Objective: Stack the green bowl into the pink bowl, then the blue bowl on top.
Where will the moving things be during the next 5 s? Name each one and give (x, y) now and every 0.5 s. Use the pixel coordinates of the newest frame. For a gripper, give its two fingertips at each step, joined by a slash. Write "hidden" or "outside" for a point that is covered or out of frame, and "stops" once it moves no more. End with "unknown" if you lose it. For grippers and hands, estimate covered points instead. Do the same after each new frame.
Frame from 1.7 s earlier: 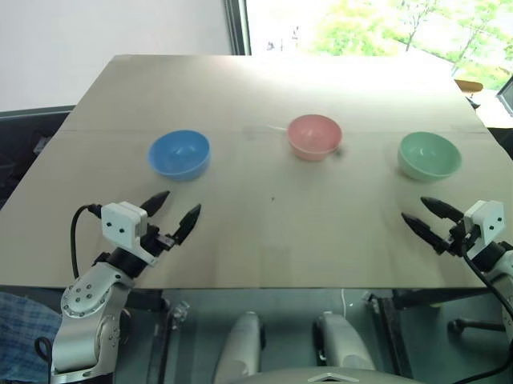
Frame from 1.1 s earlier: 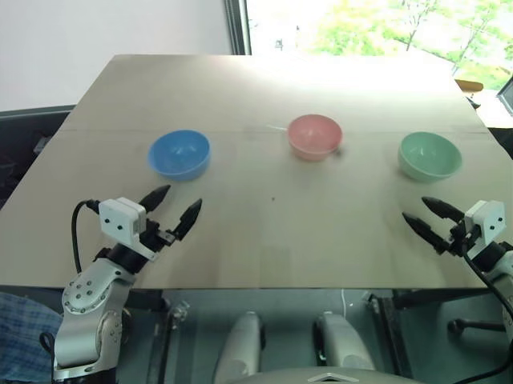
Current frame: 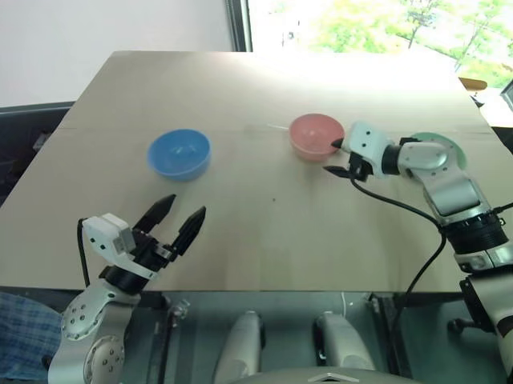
pink bowl: (314, 137) (314, 137) (312, 141) (300, 160) (288, 180) (283, 189) stops
green bowl: (430, 156) (430, 156) (430, 156) (430, 156) (430, 156) (430, 156) (430, 156) (430, 156) (431, 154) (432, 151) (398, 146)
left gripper: (176, 194)/(205, 206) (177, 196)/(208, 211) (179, 193)/(211, 211) (184, 189)/(215, 208) (189, 185)/(220, 204) (198, 183)/(227, 203) (211, 181)/(238, 203) (221, 178)/(247, 202) stops
right gripper: (331, 144)/(322, 167) (321, 144)/(314, 162) (312, 149)/(308, 162) (303, 167)/(301, 180) (295, 185)/(294, 198) (312, 182)/(312, 200) (372, 166)/(366, 187) (418, 157)/(408, 178) (417, 158)/(407, 175) (415, 160)/(407, 172) (386, 161)/(377, 171)

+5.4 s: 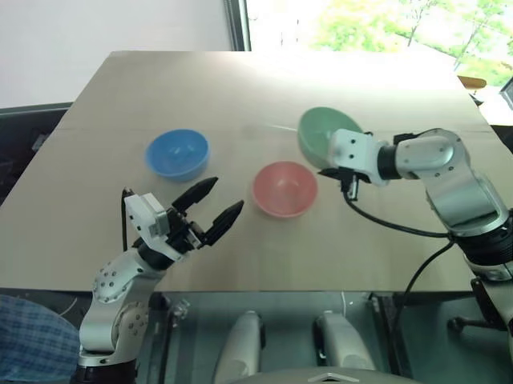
green bowl: (330, 139) (285, 172) (285, 187) stops
blue bowl: (178, 155) (178, 155) (178, 155) (178, 155) (178, 155) (174, 155) (177, 150) (206, 147) (248, 158) (289, 172) (289, 172)
left gripper: (218, 178)/(244, 200) (212, 174)/(238, 196) (208, 168)/(236, 190) (204, 158)/(229, 179) (200, 153)/(222, 175) (193, 163)/(213, 178) (195, 161)/(206, 169) (217, 152)/(229, 167) (248, 137)/(262, 169) (256, 132)/(276, 173) (198, 161)/(224, 191)
right gripper: (329, 160)/(317, 173) (283, 183)/(278, 202) (291, 137)/(286, 175) (334, 139)/(324, 174) (364, 148)/(352, 181) (361, 143)/(349, 178) (361, 142)/(349, 178) (360, 146)/(348, 181) (359, 150)/(347, 185) (359, 154)/(348, 188) (388, 170)/(376, 200)

